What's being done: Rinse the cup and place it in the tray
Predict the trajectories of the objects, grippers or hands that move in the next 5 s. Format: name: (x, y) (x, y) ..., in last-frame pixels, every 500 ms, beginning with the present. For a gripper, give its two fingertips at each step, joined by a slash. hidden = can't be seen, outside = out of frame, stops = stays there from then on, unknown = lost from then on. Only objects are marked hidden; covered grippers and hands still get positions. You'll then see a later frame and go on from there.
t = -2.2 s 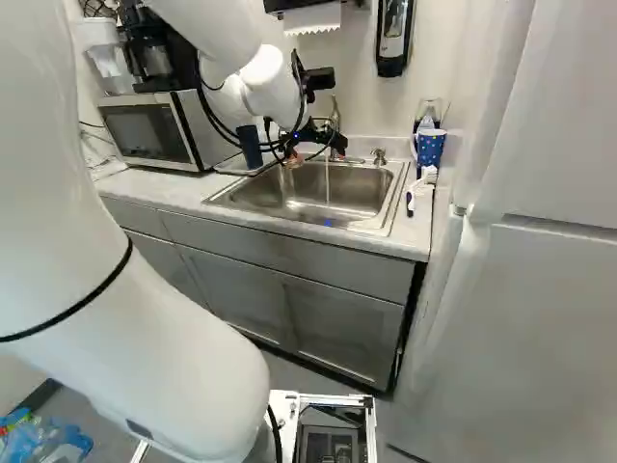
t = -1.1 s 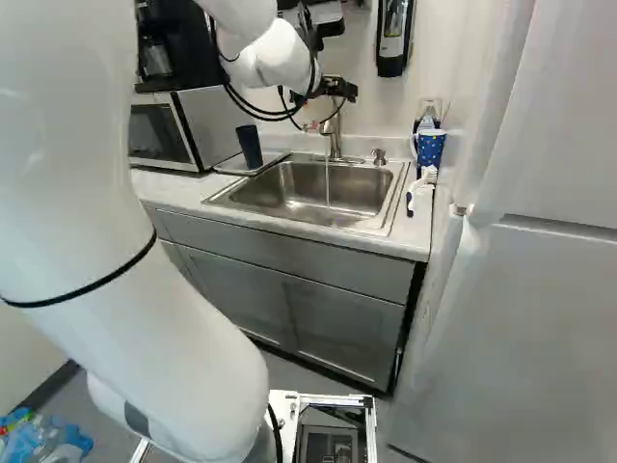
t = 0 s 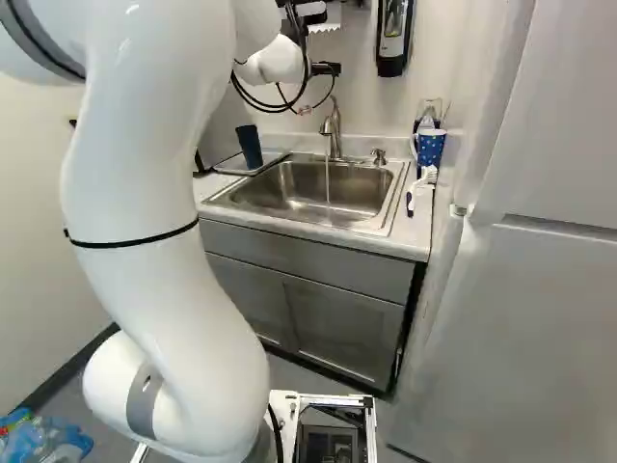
black gripper with orange tips: (294, 77)/(335, 75) (290, 83)/(332, 82) (290, 89)/(331, 87) (289, 94)/(331, 92) (290, 99)/(332, 97) (295, 102)/(338, 100) (302, 108)/(346, 104) (303, 132)/(350, 131) (306, 145)/(351, 142) (304, 128)/(349, 125) (303, 112)/(348, 108)

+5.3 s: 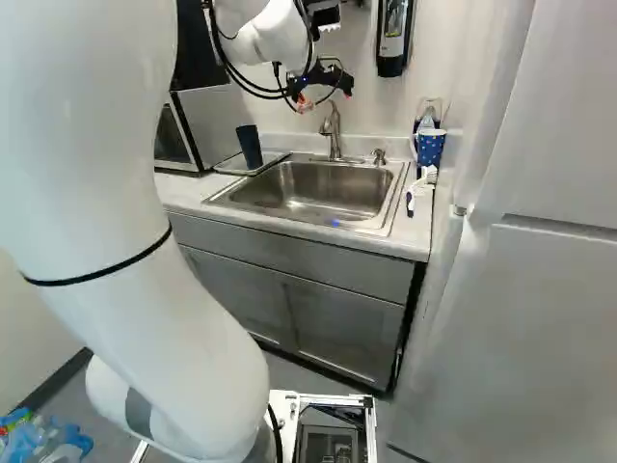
black gripper with orange tips: (303, 102)/(347, 97) (298, 94)/(341, 89) (290, 93)/(330, 86) (289, 94)/(328, 87) (290, 101)/(330, 95) (291, 104)/(330, 98) (291, 106)/(331, 99) (293, 106)/(333, 100) (298, 107)/(339, 103) (303, 108)/(346, 106) (305, 126)/(349, 124)

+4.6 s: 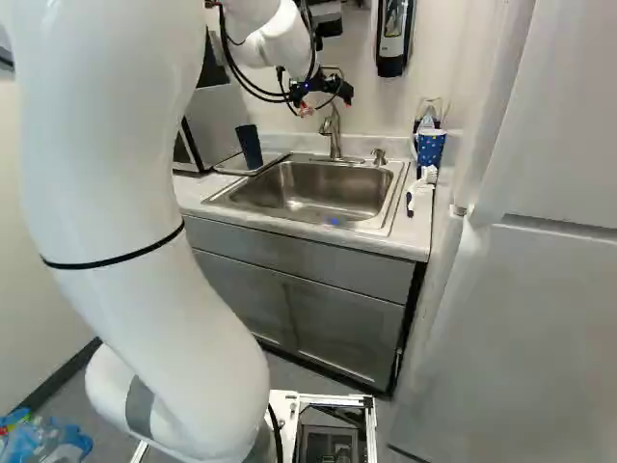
metal faucet handle: (335, 109) hidden hidden hidden hidden hidden hidden hidden hidden (382, 101) (388, 100)
black gripper with orange tips: (304, 108)/(347, 106) (305, 131)/(349, 129) (306, 145)/(350, 143) stops

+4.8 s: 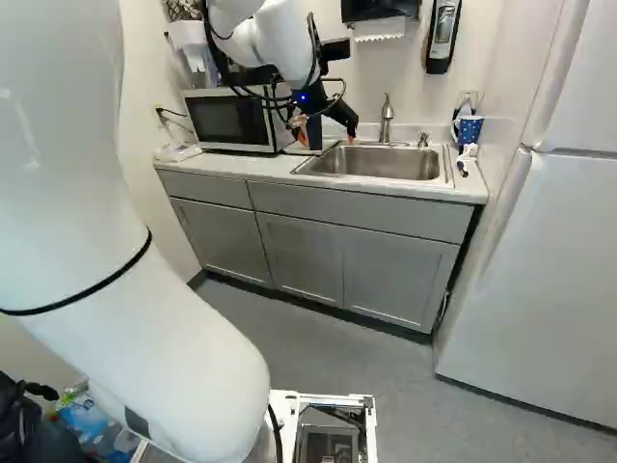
black gripper with orange tips: (306, 145)/(350, 143) (306, 145)/(350, 143) (304, 147)/(349, 145) (302, 149)/(348, 148) (298, 153)/(344, 153) (289, 165)/(336, 167) (281, 177)/(326, 179) (272, 191)/(318, 193) (265, 203)/(312, 205) (262, 211)/(308, 213) (258, 217)/(305, 219)

